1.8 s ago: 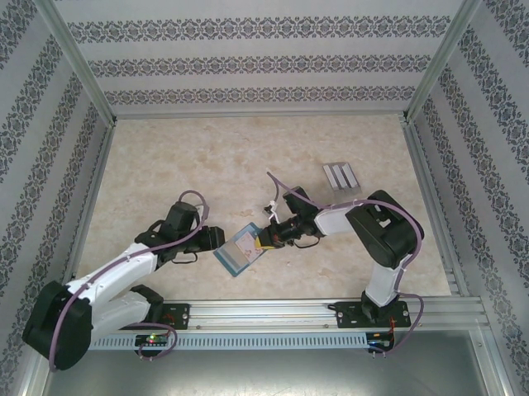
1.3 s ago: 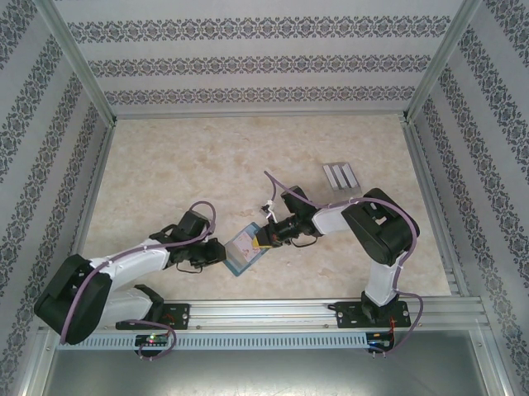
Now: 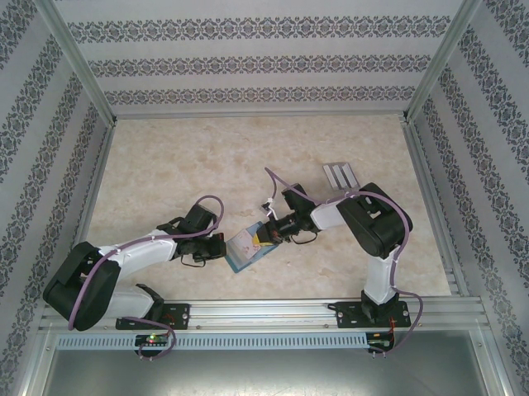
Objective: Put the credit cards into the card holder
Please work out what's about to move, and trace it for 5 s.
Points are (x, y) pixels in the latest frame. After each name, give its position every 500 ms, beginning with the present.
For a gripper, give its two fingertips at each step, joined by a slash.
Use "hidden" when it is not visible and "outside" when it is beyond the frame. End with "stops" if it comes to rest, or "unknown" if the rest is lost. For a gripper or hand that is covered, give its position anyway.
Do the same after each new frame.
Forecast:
teal card holder: (247, 247) (246, 247) (245, 247) (241, 249) (239, 250) (238, 251) (239, 251) (238, 251) (236, 251) (234, 251) (241, 250)
pale pink patterned credit card: (247, 244) (241, 247) (237, 249) (230, 250) (226, 251) (226, 251) (227, 251) (227, 252) hidden hidden hidden
robot's left gripper: (224, 253)/(224, 253) (221, 250)/(221, 250) (220, 250)/(221, 250) (211, 250)/(218, 248) (209, 253)/(209, 253) (210, 253)/(210, 253) (208, 248)/(212, 247) (202, 254)/(218, 250) (208, 256)/(224, 251) (218, 242)/(233, 237) (227, 246)/(243, 242)
robot's right gripper: (254, 242)/(254, 242) (246, 245)/(250, 246) (248, 250)/(248, 250) (243, 248)/(246, 248) (237, 247)/(238, 247) (234, 247)/(236, 247) (248, 237)/(259, 234) (253, 238)/(266, 233) (258, 243)/(260, 242) (250, 246)/(255, 244) (257, 242)/(266, 241)

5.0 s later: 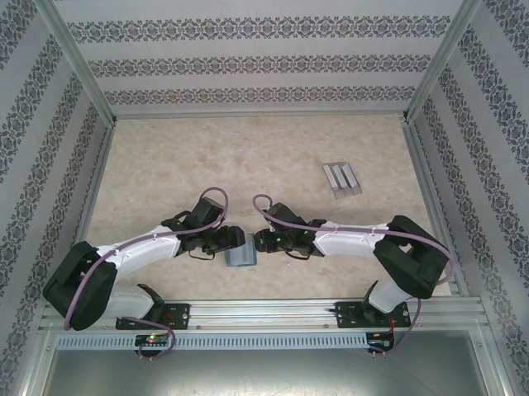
robot's left gripper: (227, 246)/(243, 242) (226, 239)/(243, 236) (230, 238)/(240, 237) (235, 238)/(243, 236) (237, 239)/(245, 237) (244, 239)/(257, 234) (243, 238)/(253, 233) (226, 236)/(231, 234) (224, 248)/(229, 247) stops
robot's right gripper: (257, 242)/(266, 241) (260, 243)/(266, 242) (260, 242)/(267, 241) (264, 242)/(267, 242) (267, 244)/(267, 244) (267, 244)/(267, 244) (257, 240)/(257, 240) (247, 239)/(248, 239) (242, 241)/(242, 241) stops

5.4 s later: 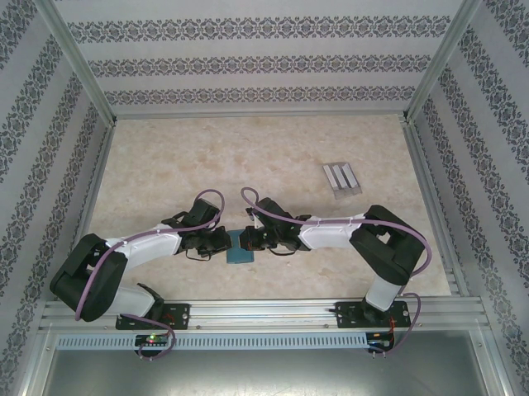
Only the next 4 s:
robot's left gripper: (227, 247)/(230, 246) (227, 247)/(230, 246) (227, 247)/(229, 246) (221, 225)/(226, 223) (195, 199)/(224, 200) (186, 202)/(214, 213) (169, 191)/(198, 198) (154, 189)/(182, 189) (155, 186)/(183, 185)
robot's right gripper: (241, 243)/(241, 243) (240, 243)/(240, 243) (240, 245)/(240, 245) (245, 227)/(254, 226) (298, 207)/(328, 195) (343, 206)/(375, 204) (347, 205)/(376, 206) (341, 192)/(369, 192) (348, 177)/(377, 180)

